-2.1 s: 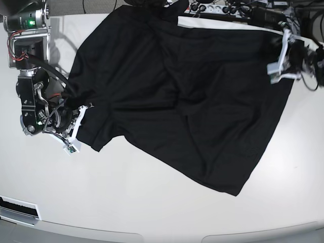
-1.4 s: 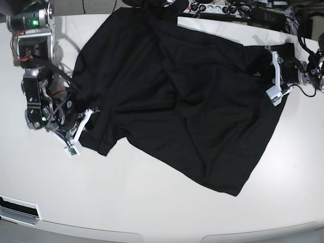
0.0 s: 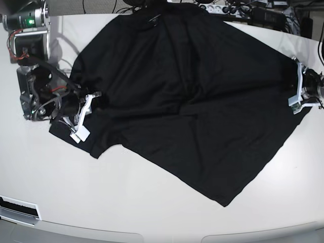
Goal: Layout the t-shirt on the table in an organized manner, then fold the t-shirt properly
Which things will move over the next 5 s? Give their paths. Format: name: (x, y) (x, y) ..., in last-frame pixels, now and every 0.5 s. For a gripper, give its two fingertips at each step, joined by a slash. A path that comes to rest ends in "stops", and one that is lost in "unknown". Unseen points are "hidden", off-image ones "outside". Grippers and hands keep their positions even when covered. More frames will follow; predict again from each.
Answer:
black t-shirt: (183, 96) (177, 99) (175, 98) (178, 100) (161, 112) (158, 114) (154, 118) (147, 128) (144, 126) stops
robot's left gripper: (295, 74)/(295, 74) (294, 76)/(294, 76) (292, 74)/(292, 73) (290, 74)/(290, 73) (273, 65)/(273, 65) (271, 75)/(271, 75) (279, 94)/(279, 94) (266, 86)/(266, 86) (263, 85)/(263, 85) (279, 105)/(279, 105) (291, 108)/(290, 108)
robot's right gripper: (104, 100)/(104, 100) (79, 131)/(78, 131) (104, 118)/(103, 119) (99, 111)/(98, 111) (59, 148)/(59, 148) (95, 113)/(94, 113) (90, 79)/(90, 80) (60, 98)/(59, 99) (68, 85)/(67, 85) (74, 42)/(73, 42) (81, 39)/(67, 46)

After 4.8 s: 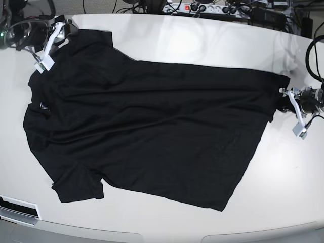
black t-shirt: (143, 125) (143, 124) (143, 124) (142, 124) (142, 124) (142, 124) (147, 122) (146, 119) (134, 117) (147, 130) (131, 121)
robot's left gripper: (284, 107)/(283, 107) (290, 102)/(290, 102) (291, 101)/(291, 101) (306, 93)/(294, 91) (280, 86)/(269, 83) (278, 81)/(277, 81) (292, 87)/(292, 87) (318, 116)/(317, 116) (294, 107)/(293, 106) outside outside
robot's right gripper: (79, 35)/(67, 42) (79, 43)/(75, 44) (86, 33)/(79, 36) (85, 31)/(84, 32) (85, 31)/(84, 31) (85, 31)/(84, 32) (79, 46)/(78, 47) (45, 61)/(44, 62) outside outside outside

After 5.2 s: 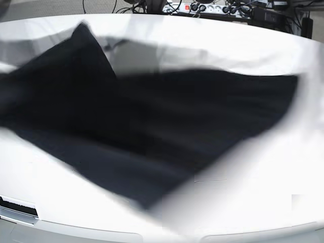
black t-shirt: (124, 116) (21, 60) (21, 60) (22, 61) (29, 75) (34, 105) (34, 111) (37, 105) (42, 97) (42, 97) (79, 107)
robot's left gripper: outside outside outside outside (310, 130)/(309, 129) (296, 118)/(295, 117) (295, 119)/(295, 119) (296, 122)/(295, 121) stops
robot's right gripper: outside outside outside outside (33, 146)/(32, 148) (20, 239)/(18, 240) outside (25, 237)/(9, 238) (56, 201)/(47, 205) (65, 128)/(52, 142) (52, 98)/(38, 107)

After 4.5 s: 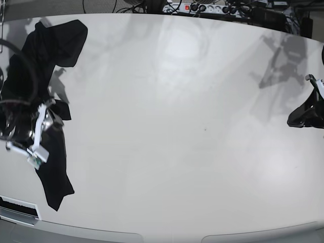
black t-shirt: (42, 97) (79, 107) (117, 117) (154, 128) (126, 134) (119, 136) (117, 137) (116, 137) (116, 139) (134, 136) (165, 131)
robot's left gripper: (297, 122)/(296, 122) (297, 123)/(296, 123) (296, 123)/(296, 123) (295, 121)/(295, 121) (295, 118)/(295, 118) (295, 119)/(295, 118) (295, 118)/(295, 118) (295, 120)/(294, 120) (294, 121)/(294, 120) (290, 120)/(290, 120) (280, 111)/(280, 111)
robot's right gripper: (65, 128)/(52, 142) (52, 98)/(38, 107) (68, 121)/(67, 123) (121, 198)/(119, 201) (64, 205)/(62, 206) (58, 165)/(41, 170) (119, 117)/(106, 131) (132, 90)/(116, 106) (112, 109)/(110, 111) (163, 143)/(161, 145) (196, 171)/(175, 191)

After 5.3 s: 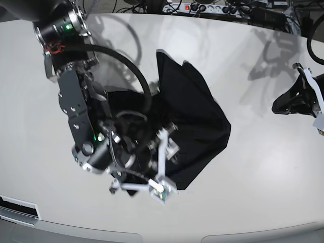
black t-shirt: (166, 131) (166, 131) (166, 131) (166, 131) (166, 131) (165, 131) (160, 131) (145, 131) (141, 131) stops
robot's left gripper: (281, 108)/(281, 108) (283, 106)/(282, 106) (283, 106)/(282, 106) (283, 106)/(282, 106) (283, 106)/(282, 106) (283, 106)/(282, 106) (283, 105)/(282, 105) (282, 100)/(282, 100) (282, 99)/(282, 98) (283, 102)/(282, 102) (283, 102)/(282, 102)
robot's right gripper: (178, 157)/(159, 178) (117, 122)/(97, 133) (127, 111)/(109, 123) (117, 124)/(116, 125) (123, 127)/(107, 137) (107, 133)/(106, 134) (88, 157)/(87, 157) (59, 182)/(39, 187) (115, 143)/(105, 156) (138, 93)/(130, 110) (124, 91)/(116, 106)

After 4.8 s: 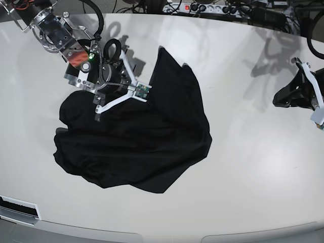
black t-shirt: (141, 131) (140, 130) (140, 130) (141, 127) (135, 126) (133, 126) (131, 125) (128, 124) (130, 126) stops
robot's left gripper: (283, 102)/(282, 102) (282, 103)/(281, 102) (282, 102)/(281, 102) (281, 100)/(281, 100) (267, 94)/(267, 93) (216, 55)/(216, 55) (178, 50)/(171, 34) (167, 44)/(161, 29) (179, 60)/(179, 60) (235, 88)/(235, 88) (252, 104)/(252, 104)
robot's right gripper: (134, 86)/(127, 103) (121, 93)/(117, 100) (111, 120)/(110, 122) (82, 142)/(81, 143) (50, 138)/(49, 139) (40, 143)/(39, 143) (31, 145)/(30, 146) (31, 145)/(30, 146) (32, 145)/(31, 145) (50, 131)/(49, 132) (48, 118)/(47, 119)

